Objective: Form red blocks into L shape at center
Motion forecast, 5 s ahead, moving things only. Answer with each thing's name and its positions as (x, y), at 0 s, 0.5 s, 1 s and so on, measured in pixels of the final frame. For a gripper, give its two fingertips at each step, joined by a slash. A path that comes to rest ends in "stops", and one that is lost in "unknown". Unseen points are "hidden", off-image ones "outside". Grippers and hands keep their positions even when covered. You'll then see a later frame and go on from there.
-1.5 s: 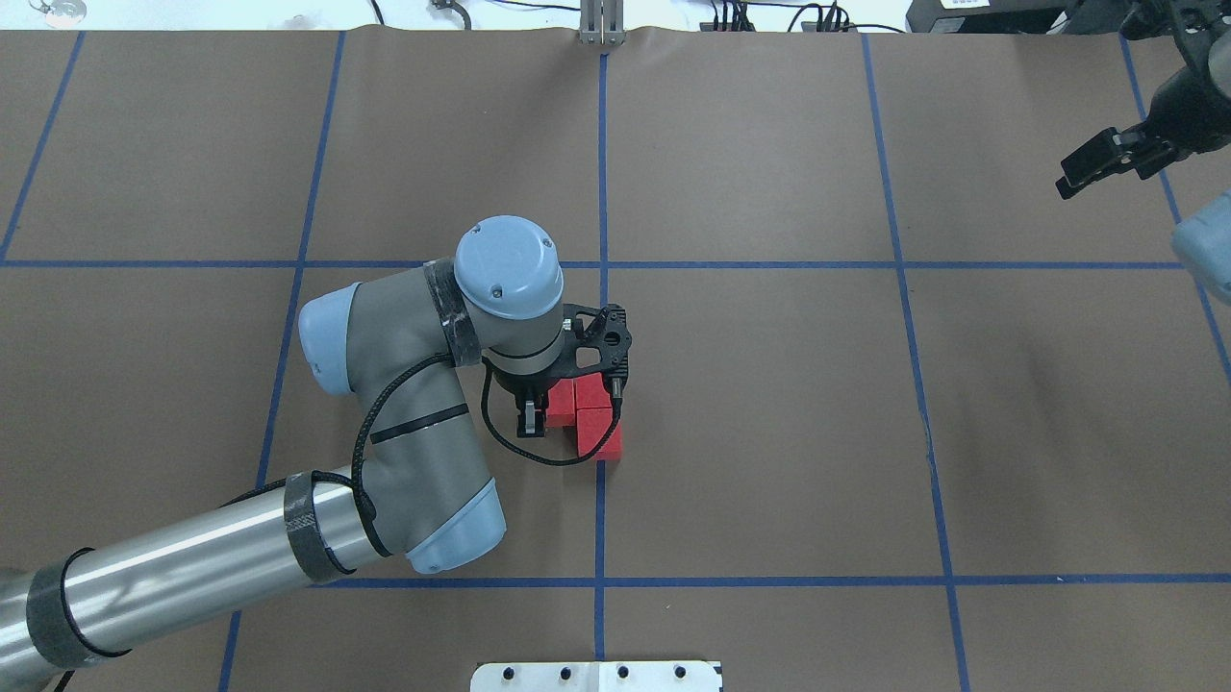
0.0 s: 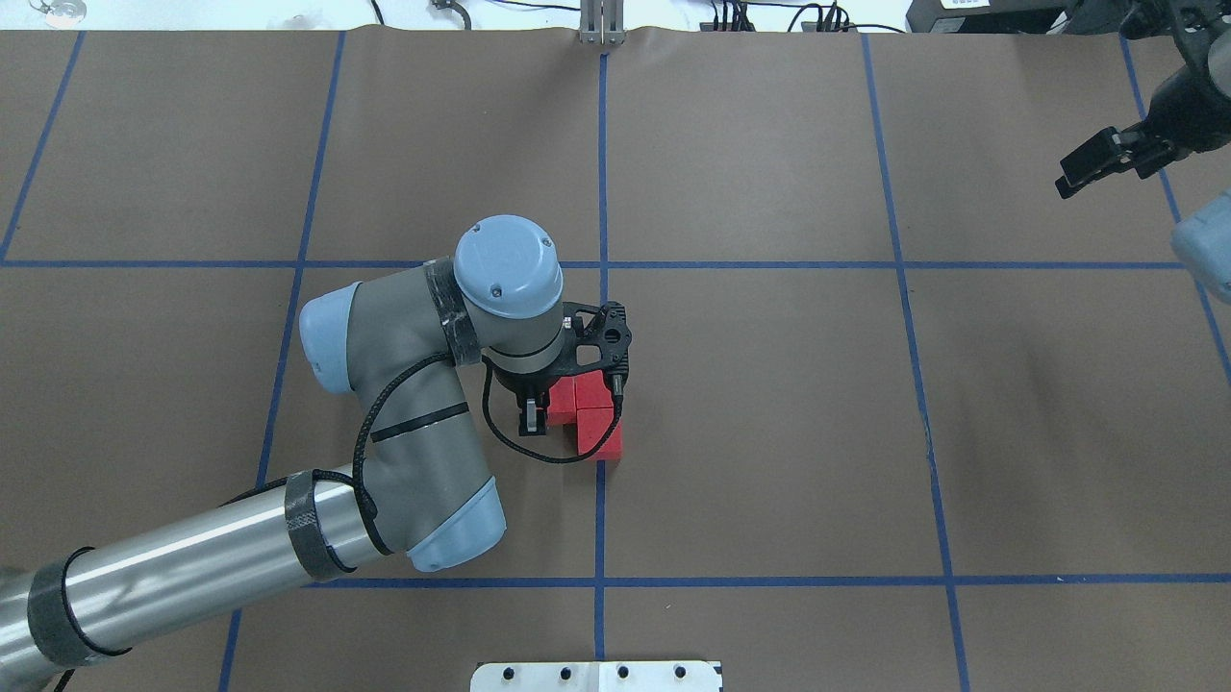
robot's left gripper: (541, 383)/(540, 422) (540, 383)/(540, 422) (540, 383)/(541, 422) (541, 382)/(542, 422) (543, 381)/(544, 420) (546, 375)/(546, 418) (545, 357)/(547, 424) (546, 345)/(547, 415) (516, 310)/(519, 385) (362, 194)/(380, 266) (178, 157)/(216, 219)
robot's right gripper: (1062, 191)/(1133, 174) (1062, 191)/(1133, 174) (1062, 191)/(1133, 174) (1062, 191)/(1132, 174) (1062, 191)/(1132, 174) (1062, 191)/(1132, 174) (1062, 191)/(1133, 175) (1062, 191)/(1133, 174) (1063, 193)/(1134, 176) (1088, 200)/(1159, 184) (1202, 205)/outside

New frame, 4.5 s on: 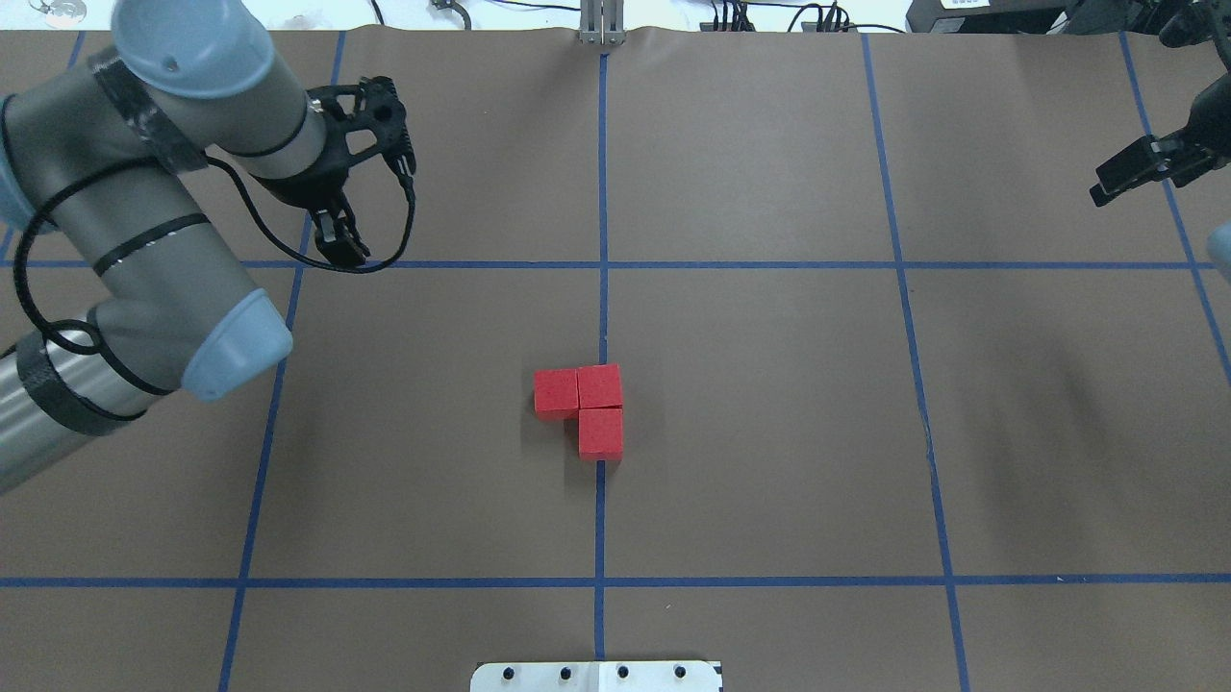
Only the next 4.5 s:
robot's left gripper: (346, 185)/(365, 258) (158, 162)/(199, 220) outside outside outside outside outside outside outside outside
robot's right gripper: (1096, 200)/(1167, 184) (1215, 208)/outside outside outside stops

